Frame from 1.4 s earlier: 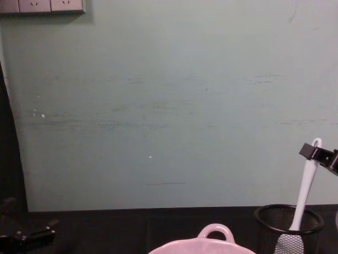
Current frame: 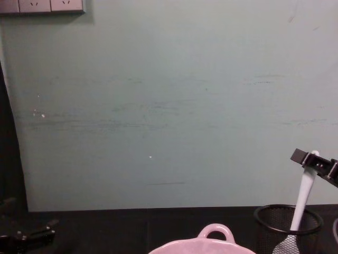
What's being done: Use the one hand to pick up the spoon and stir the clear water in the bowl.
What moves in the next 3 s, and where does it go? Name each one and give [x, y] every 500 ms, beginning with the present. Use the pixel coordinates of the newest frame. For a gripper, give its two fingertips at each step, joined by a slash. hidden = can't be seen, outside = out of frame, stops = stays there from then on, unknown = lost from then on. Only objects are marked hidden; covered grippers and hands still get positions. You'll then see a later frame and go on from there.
robot's right gripper: [296, 155]/[305, 161] [290, 151]/[311, 165] [284, 175]/[314, 179] [296, 192]/[332, 180] [336, 196]/outside outside outside

